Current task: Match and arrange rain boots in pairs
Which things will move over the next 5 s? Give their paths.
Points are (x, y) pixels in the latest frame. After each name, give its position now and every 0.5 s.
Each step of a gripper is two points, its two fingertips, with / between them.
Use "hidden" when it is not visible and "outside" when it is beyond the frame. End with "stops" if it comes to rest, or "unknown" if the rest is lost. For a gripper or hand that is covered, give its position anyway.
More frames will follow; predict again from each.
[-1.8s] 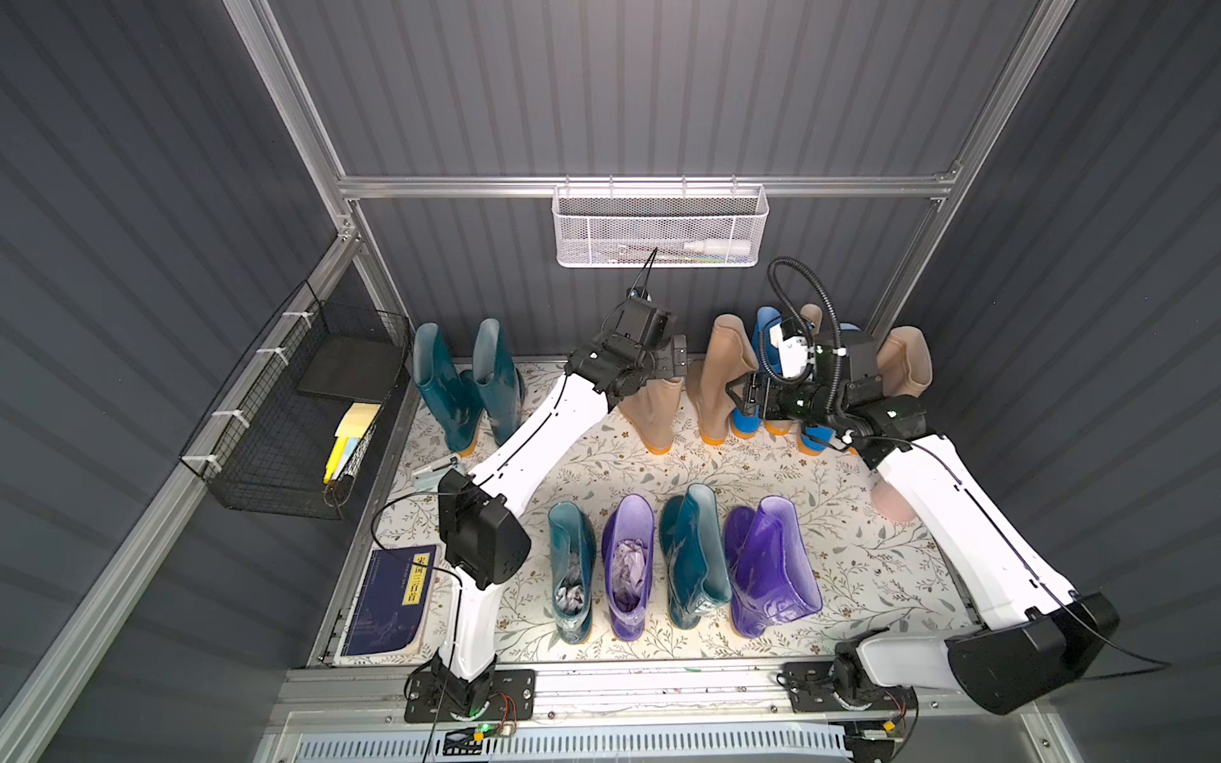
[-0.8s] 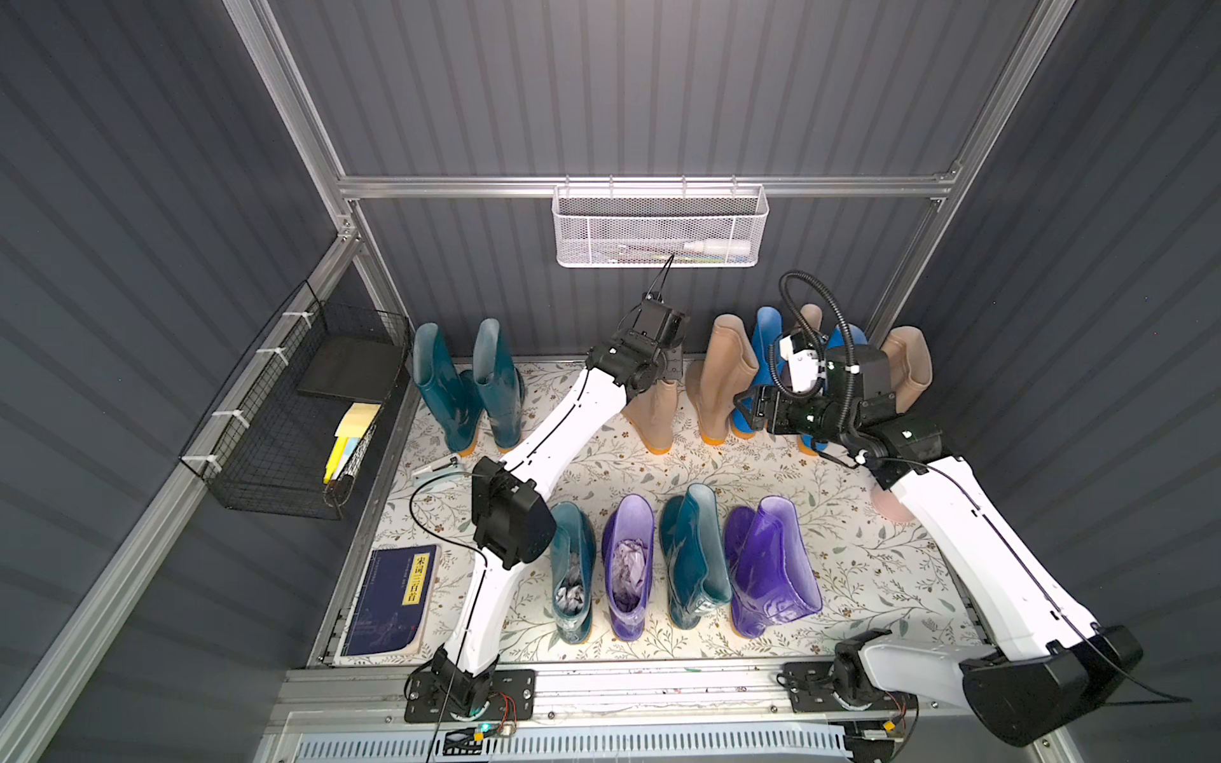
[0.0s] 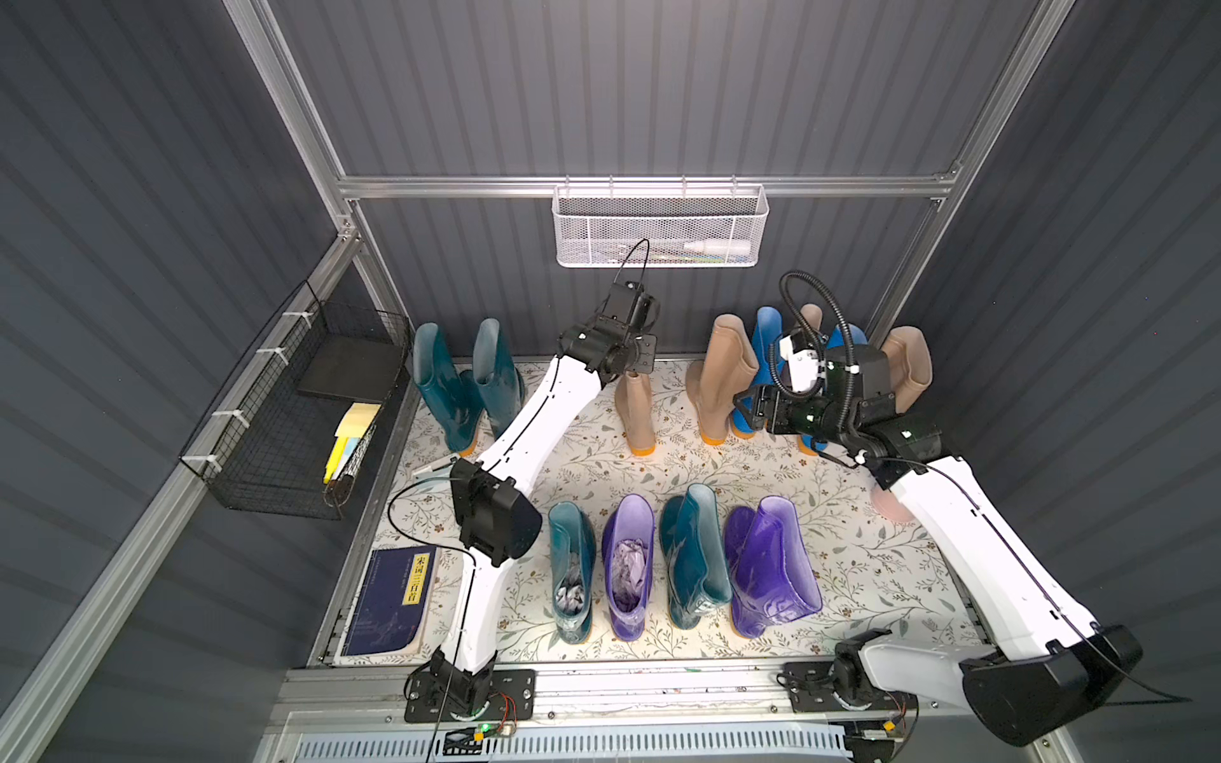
beige rain boot: (635, 391) (598, 388) (577, 387) (552, 383) (537, 387) stops
robot's left gripper: (631, 347)/(633, 347) (597, 336)/(598, 336) (568, 343)/(570, 343) (533, 334)/(535, 334) (526, 339)/(527, 340) (517, 331)/(536, 335) (511, 321)/(537, 323) (552, 366)/(578, 367) (565, 390)/(590, 389) stops
robot's right gripper: (736, 400)/(770, 401) (731, 400)/(763, 402) (721, 400)/(752, 402) (712, 402)/(744, 404) (712, 403)/(743, 404) (711, 388)/(744, 389) (725, 356)/(762, 353) (723, 336)/(756, 334) (721, 340)/(752, 337) (720, 348)/(745, 345) (724, 349)/(732, 348)

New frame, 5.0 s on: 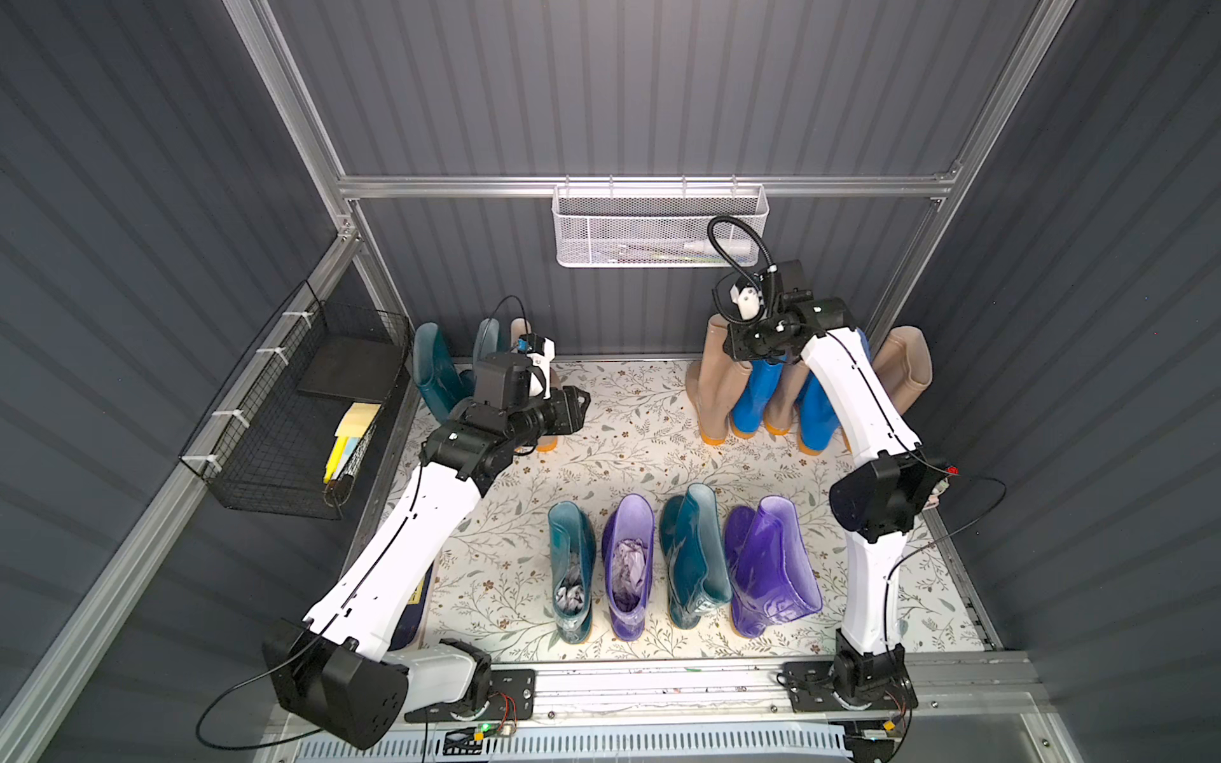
beige rain boot: (717, 380) (714, 380) (683, 380) (641, 380) (610, 383) (584, 385) (583, 385) stops
robot's left gripper: (564, 398)/(590, 397) (564, 398)/(590, 397) (553, 402)/(581, 401) (536, 406)/(566, 405) (525, 425)/(557, 425) (524, 429)/(556, 429) (525, 432)/(556, 432) (525, 432)/(557, 432) (527, 432)/(559, 432) (528, 427)/(563, 427) (537, 396)/(575, 397)
robot's right gripper: (724, 349)/(733, 349) (720, 348)/(721, 348) (690, 340)/(691, 340) (644, 343)/(645, 343) (603, 346)/(604, 345) (585, 353)/(585, 353) (583, 353)/(584, 352) (573, 356)/(574, 356) (569, 359)/(574, 355) (568, 341)/(581, 333) (642, 289)/(667, 278)

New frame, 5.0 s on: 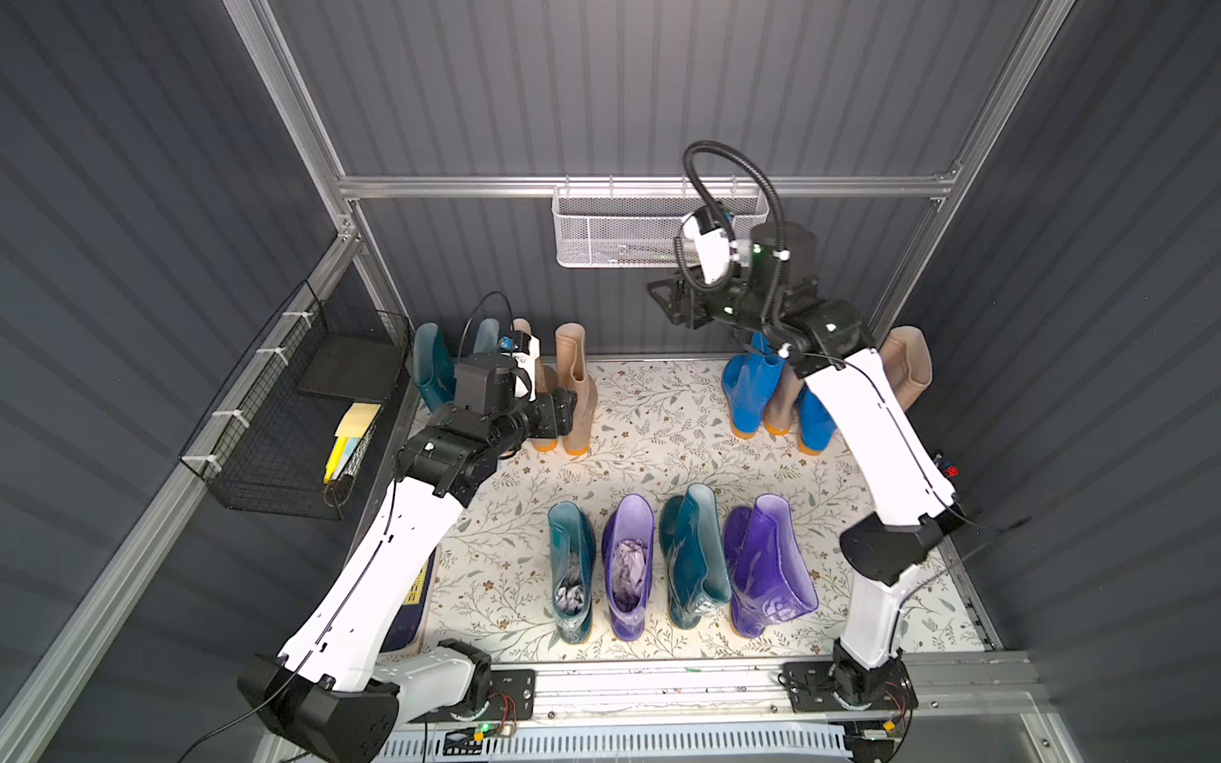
blue rain boot: (756, 376) (756, 376) (756, 376) (756, 376) (756, 376) (755, 376) (752, 378) (752, 378) (735, 383) (685, 374) (658, 372)
robot's left gripper: (539, 395)/(577, 396) (568, 380)/(601, 380) (574, 381)/(607, 381) (575, 382)/(608, 382) (573, 390)/(606, 390) (570, 401)/(603, 401) (567, 400)/(601, 400) (567, 400)/(601, 400) (569, 402)/(603, 402) (571, 371)/(608, 379) (562, 381)/(600, 395)
robot's right gripper: (653, 288)/(679, 277) (756, 305)/(788, 305) (747, 329)/(777, 330) (757, 321)/(790, 322) (755, 325)/(791, 325) (750, 332)/(779, 332) (757, 338)/(762, 338) (756, 338)/(757, 338) (742, 336)/(744, 336) (697, 330)/(699, 330) (664, 327)/(665, 327)

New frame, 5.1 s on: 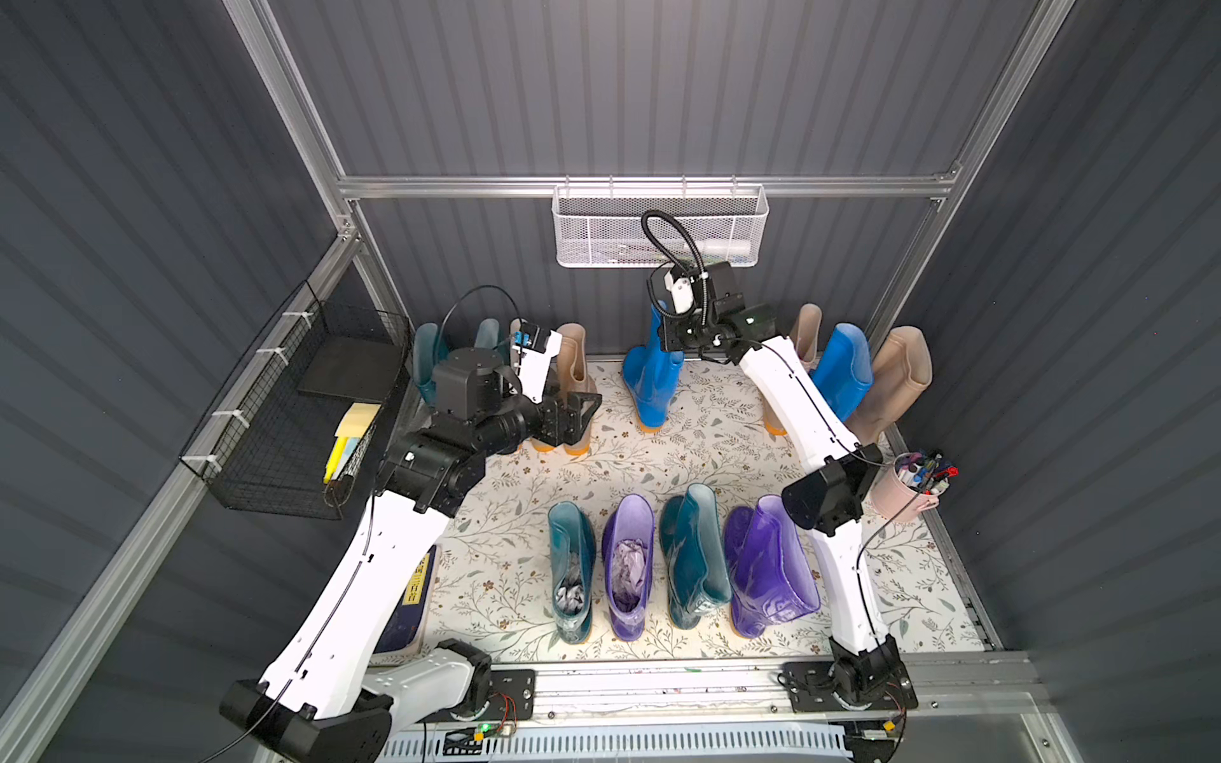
blue rain boot: (653, 372) (628, 374) (626, 375) (622, 376) stops
robot's left gripper: (562, 385)/(601, 399) (561, 405)/(599, 419) (560, 408)/(598, 422) (560, 409)/(597, 422) (558, 410)/(596, 423) (558, 410)/(596, 423) (558, 406)/(598, 420) (561, 392)/(602, 405) (599, 370)/(635, 387) (690, 412)/(724, 443) (718, 438)/(752, 472)
robot's right gripper: (658, 333)/(660, 332) (635, 332)/(637, 332) (630, 339)/(631, 339) (622, 340)/(623, 340) (615, 341)/(617, 341) (608, 340)/(609, 340) (602, 333)/(614, 334) (620, 307)/(641, 305) (760, 289)/(790, 292) (835, 323)/(872, 331) (833, 340)/(872, 349)

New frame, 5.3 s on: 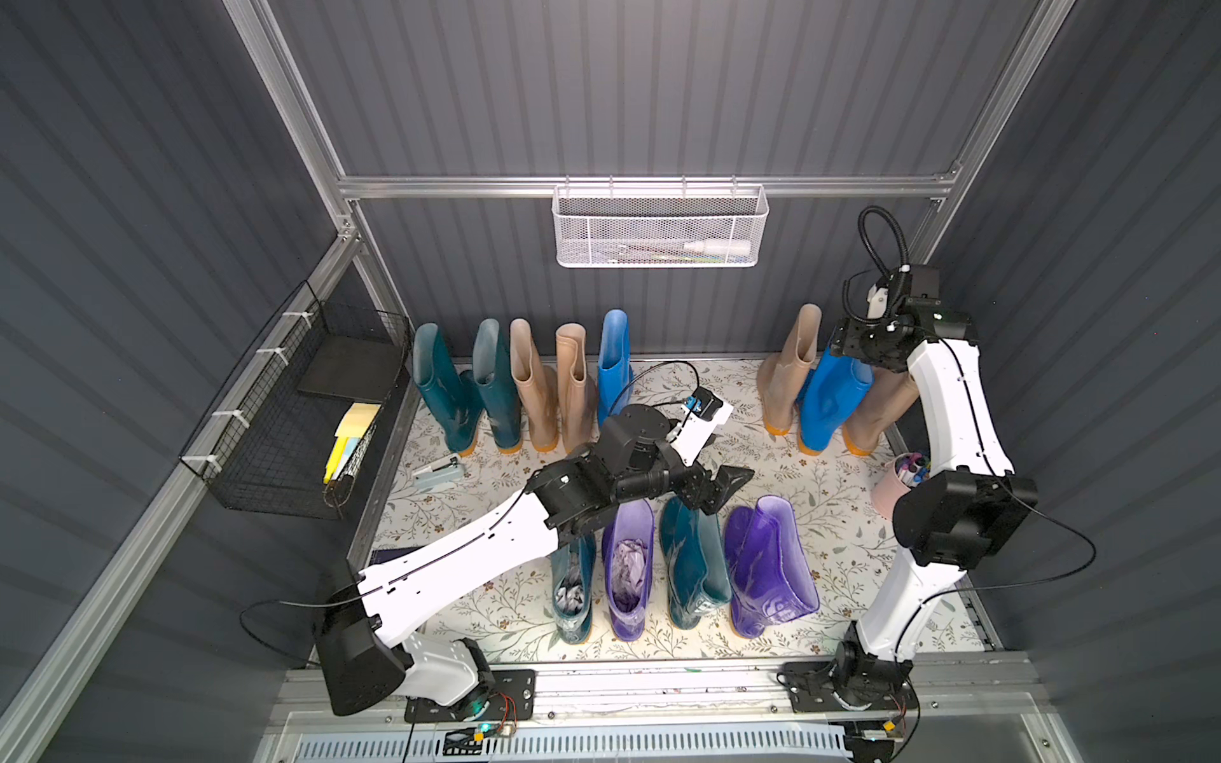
blue rain boot: (834, 387) (831, 389) (829, 390) (830, 393) (837, 397) (835, 364) (799, 330) (728, 346) (689, 367) (667, 376) (661, 376)
robot's left gripper: (716, 437)/(752, 471) (712, 435)/(747, 470) (708, 433)/(745, 467) (706, 435)/(742, 469) (702, 435)/(739, 469) (702, 434)/(738, 469) (687, 428)/(726, 464) (653, 421)/(695, 455) (626, 429)/(670, 462) stops
robot's right gripper: (832, 344)/(870, 353) (831, 365)/(865, 373) (837, 362)/(849, 366) (845, 369)/(846, 370) (860, 371)/(862, 371) (860, 343)/(862, 343) (809, 298)/(811, 298) (736, 319)/(738, 319) (693, 338)/(694, 338) (673, 347)/(674, 347) (662, 349)/(663, 349)

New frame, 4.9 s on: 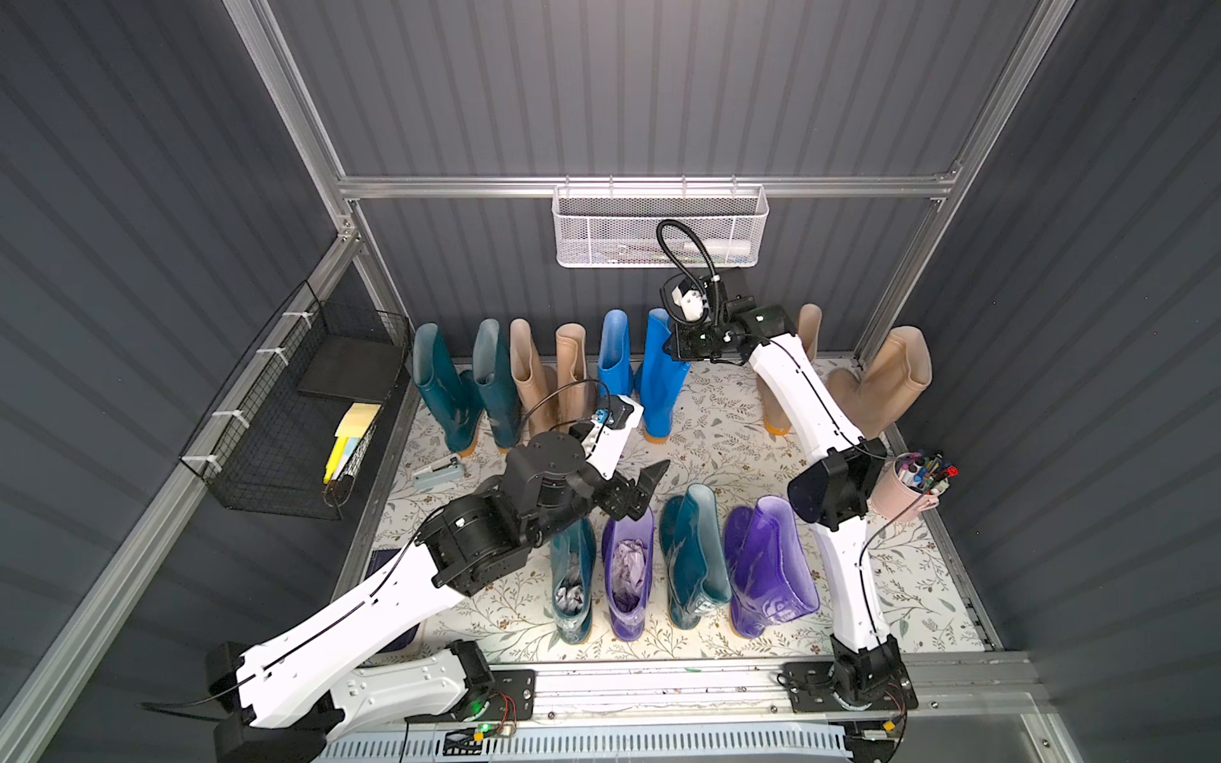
beige rain boot: (788, 372) (788, 372) (788, 372) (788, 372) (788, 372) (788, 372) (788, 372) (788, 372) (771, 378) (708, 376) (700, 381)
robot's left gripper: (622, 430)/(667, 462) (621, 430)/(669, 463) (630, 429)/(678, 463) (667, 413)/(712, 456) (697, 427)/(736, 475) (694, 427)/(733, 476) (687, 428)/(726, 476) (686, 429)/(726, 477) (680, 431)/(720, 478) (672, 432)/(713, 480) (667, 431)/(708, 480)
robot's right gripper: (664, 349)/(665, 349) (656, 345)/(662, 345) (666, 322)/(680, 320) (735, 328)/(767, 328) (792, 324)/(830, 331) (784, 342)/(818, 348) (792, 336)/(802, 338) (794, 337)/(795, 337) (781, 335)/(782, 336) (707, 339)/(709, 339) (692, 346)/(693, 346)

